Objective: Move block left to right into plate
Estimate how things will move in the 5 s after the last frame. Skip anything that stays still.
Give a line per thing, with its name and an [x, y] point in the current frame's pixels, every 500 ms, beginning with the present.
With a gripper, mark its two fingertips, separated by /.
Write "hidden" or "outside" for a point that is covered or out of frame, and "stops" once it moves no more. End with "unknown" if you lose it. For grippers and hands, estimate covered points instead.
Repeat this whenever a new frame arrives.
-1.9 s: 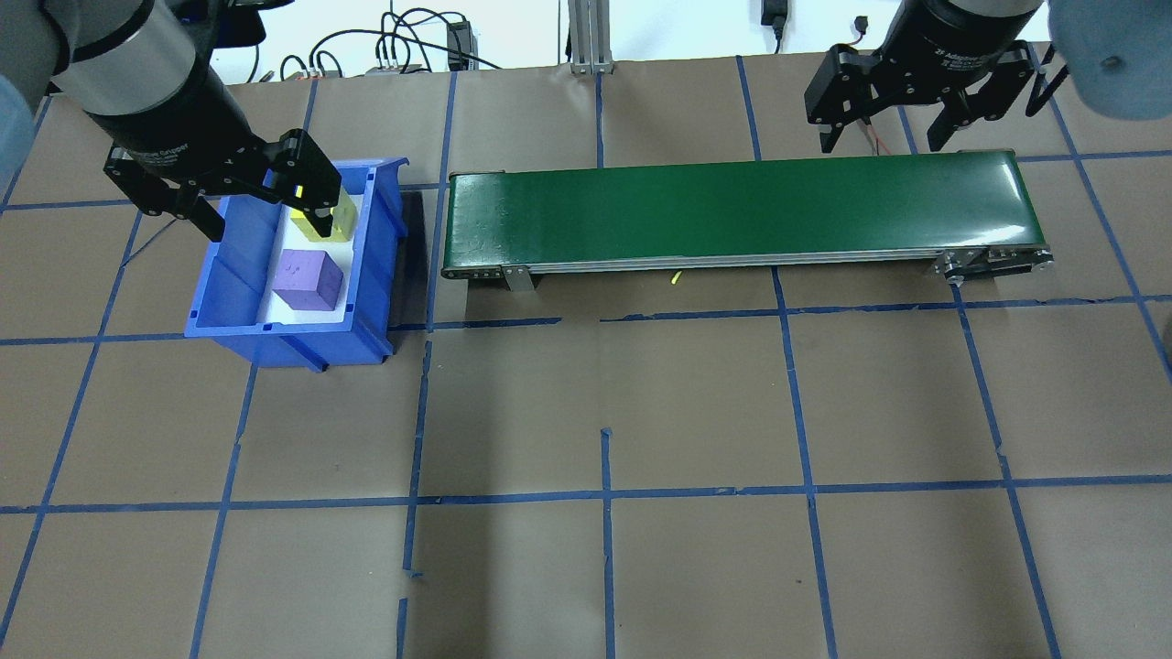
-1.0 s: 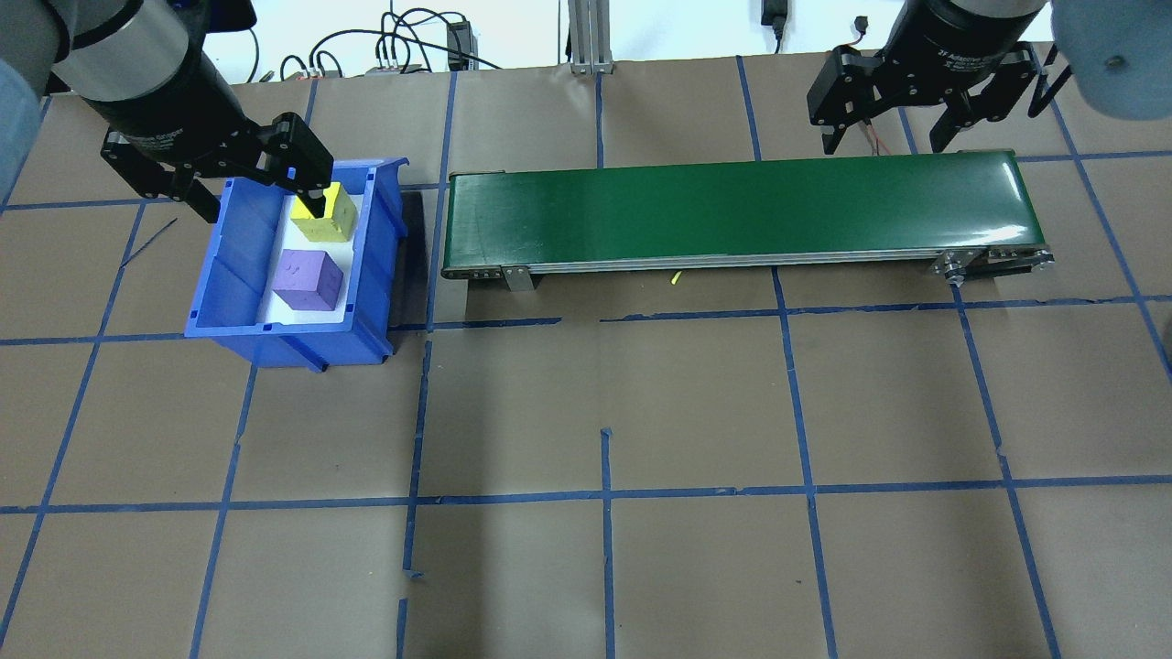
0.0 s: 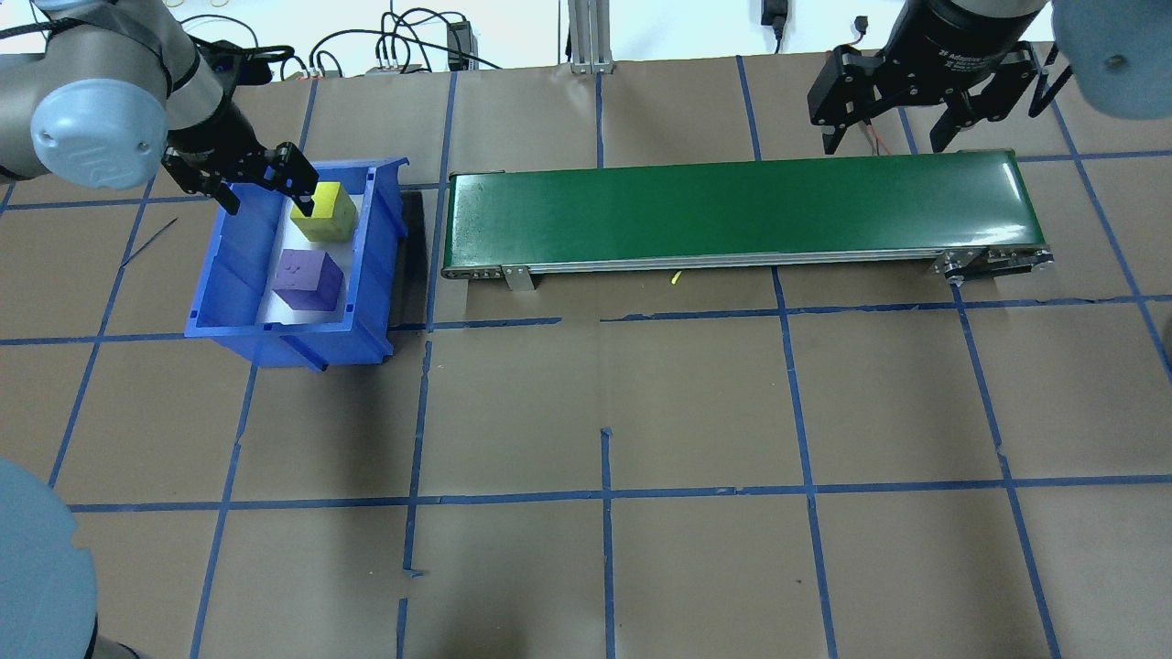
purple block: [308, 280] [308, 280] [308, 280] [302, 272] [267, 216] [369, 171] [465, 180] [482, 199] [494, 211] [513, 211] [536, 209]
robot's left gripper: [236, 206]/[306, 208] [266, 247]/[328, 248] [303, 277]/[326, 277] [297, 276]/[317, 276] [262, 217]/[286, 217] [363, 170]/[386, 168] [465, 175]/[485, 173] [472, 197]/[503, 196] [458, 204]/[522, 203] [432, 173]/[500, 173] [329, 150]/[398, 150]

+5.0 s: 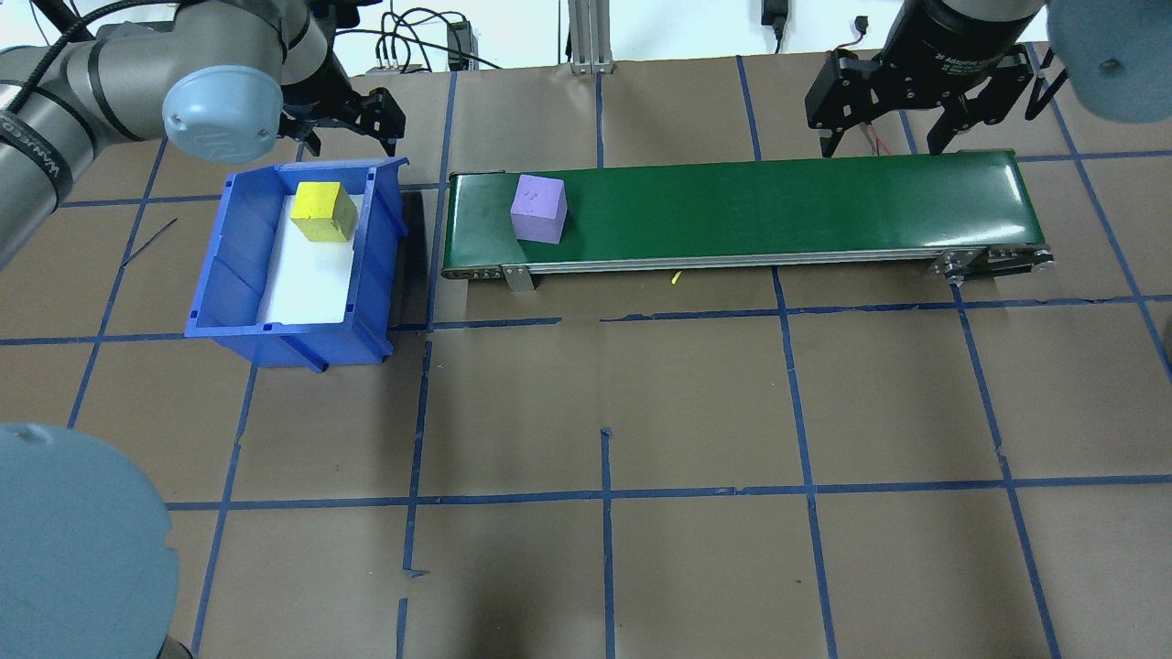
purple block: [538, 209] [562, 209] [587, 207] [610, 206] [635, 205] [660, 204] [684, 203] [709, 201] [733, 201] [758, 199] [782, 198]
yellow block: [324, 212] [324, 212] [324, 212] [318, 206] [303, 192] [327, 167] [405, 164] [497, 197] [506, 209] [527, 210] [550, 208]
robot's left gripper: [320, 149]/[390, 150] [265, 159]/[332, 162] [277, 193]/[339, 192] [312, 214]/[341, 212] [302, 198]/[323, 197] [294, 166]/[318, 165] [393, 153]/[417, 153] [487, 195]/[508, 195] [474, 205]/[538, 206] [455, 188]/[522, 188] [349, 176]/[428, 173]
robot's right gripper: [829, 147]/[929, 146] [829, 147]/[928, 146] [829, 147]/[929, 146] [829, 147]/[929, 146] [829, 147]/[929, 146] [829, 147]/[929, 146] [834, 125]/[933, 123] [801, 109]/[887, 110] [782, 130]/[858, 136] [858, 140]/[921, 159] [899, 167]/[956, 187]

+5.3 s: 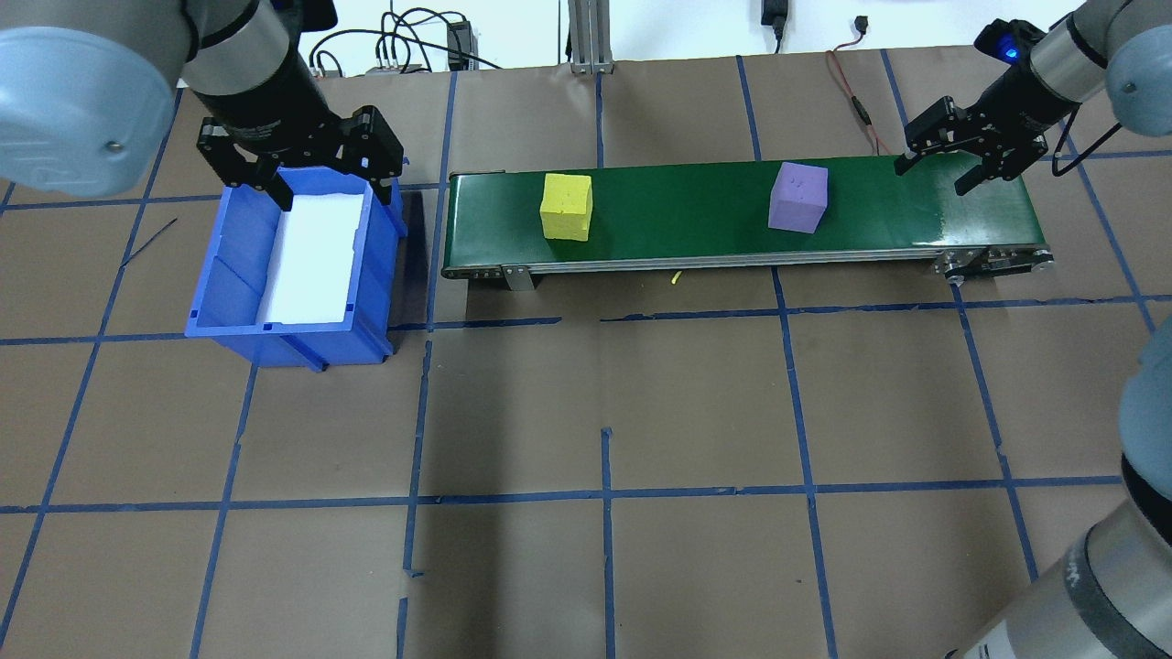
purple block: [798, 198] [823, 196] [847, 194] [873, 194] [897, 194] [914, 194] [917, 194] [918, 193] [941, 192] [1076, 211] hidden
yellow block: [566, 207] [590, 207] [615, 206] [639, 204] [663, 203] [687, 202] [712, 201] [735, 200] [758, 199] [783, 198] [806, 196]
robot's left gripper: [294, 201]/[385, 196] [257, 219]/[356, 214] [229, 211]/[332, 208] [204, 216]/[309, 211] stops
robot's right gripper: [899, 170]/[956, 189] [899, 171]/[956, 190] [897, 174]/[954, 194] [896, 173]/[953, 193] [892, 170]/[947, 190] [890, 170]/[946, 190] [890, 172]/[944, 192] [897, 193]/[919, 201] [925, 193]/[935, 195] [1073, 211]/[1085, 211] outside

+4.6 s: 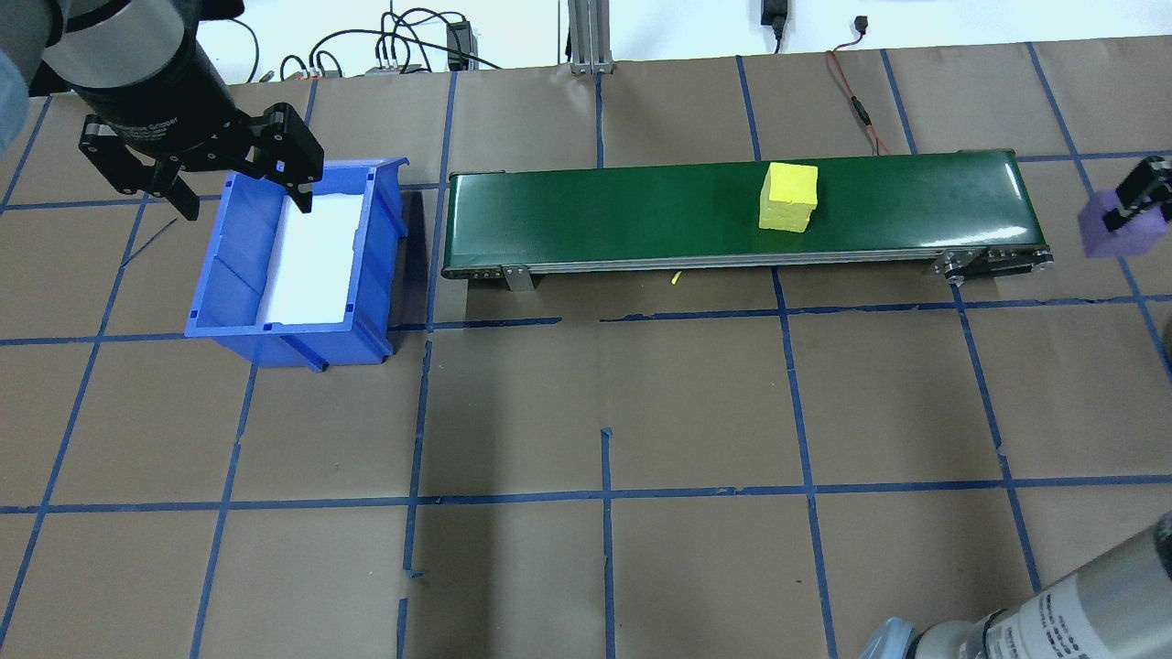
yellow block: [789, 198] [811, 196] [836, 196] [858, 194] [884, 194] [905, 192] [928, 192] [950, 192] [962, 191] [963, 190] [1035, 205]
robot's right gripper: [1119, 227]/[1132, 227] outside outside outside outside [1025, 190]/[1083, 204] [960, 166]/[1015, 188] [936, 169]/[988, 193] [931, 177]/[973, 195] [940, 186]/[961, 194] [1007, 199]/[1033, 202]

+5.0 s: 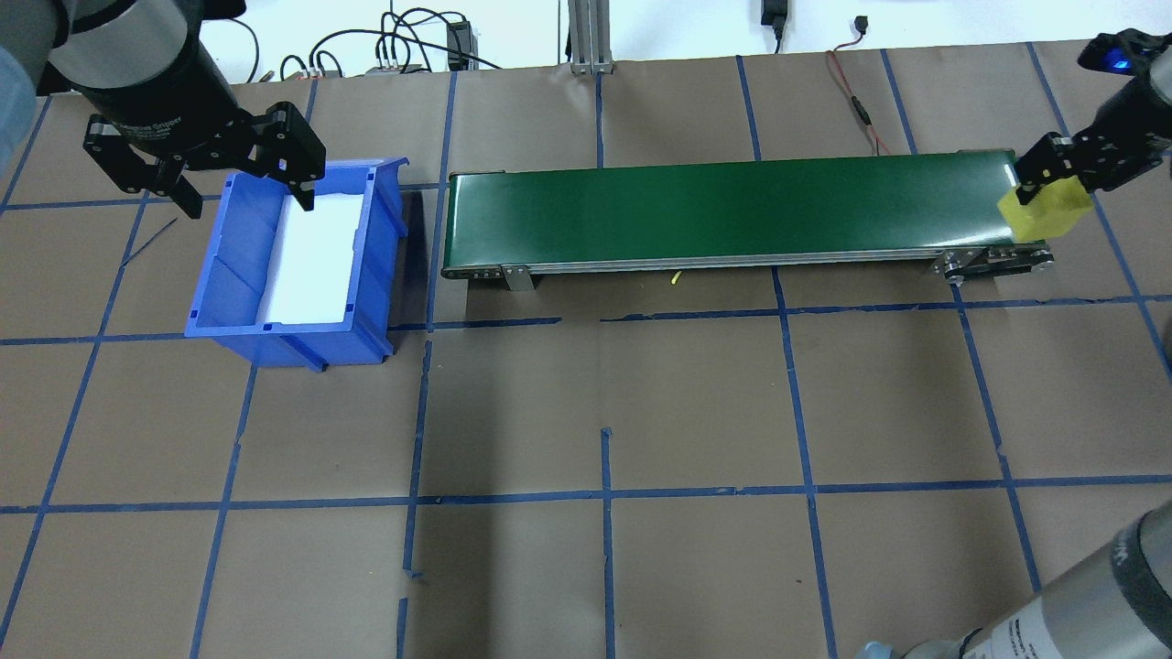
yellow block: [1044, 207] [1170, 295] hidden hidden hidden hidden hidden hidden hidden hidden hidden
robot's right gripper: [1024, 203]/[1049, 206] outside outside outside outside outside outside outside [939, 174]/[1044, 166] [799, 172]/[905, 179] [780, 160]/[884, 166]

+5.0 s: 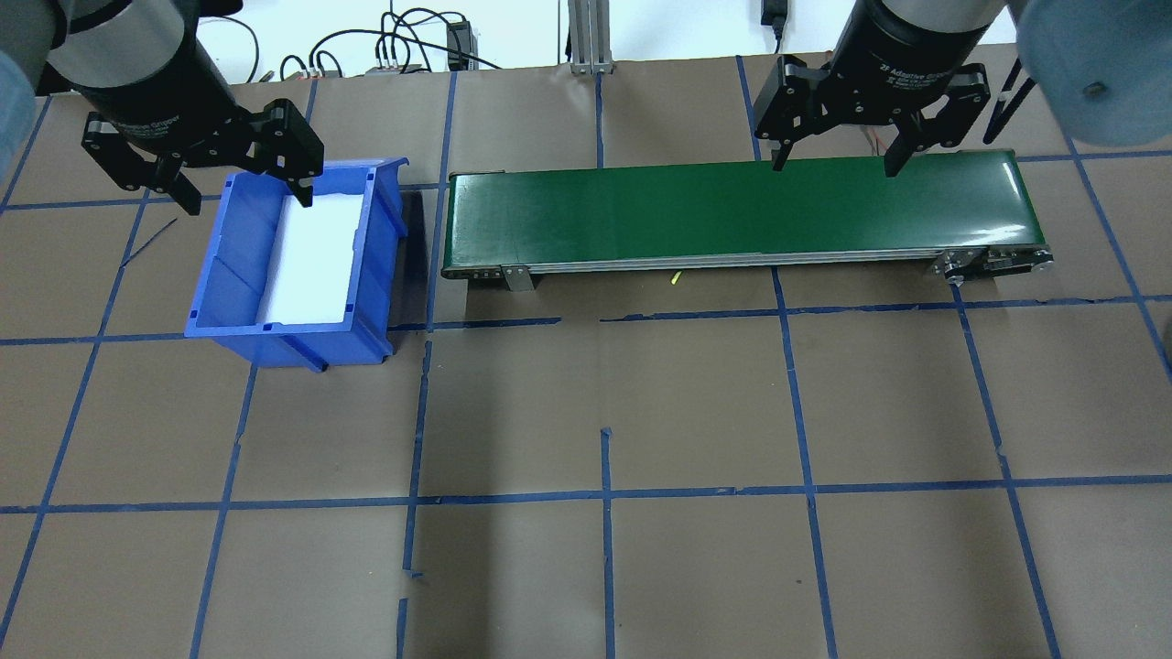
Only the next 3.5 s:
robot's left gripper: [200, 205]/[305, 198] [199, 203]/[303, 196] [205, 203]/[307, 194] [245, 216]/[342, 206] [245, 225]/[342, 218] [254, 222]/[352, 219] stops
robot's right gripper: [780, 160]/[884, 167] [779, 159]/[884, 165] [777, 157]/[880, 160] [771, 183]/[871, 185] [767, 192]/[866, 195] stops

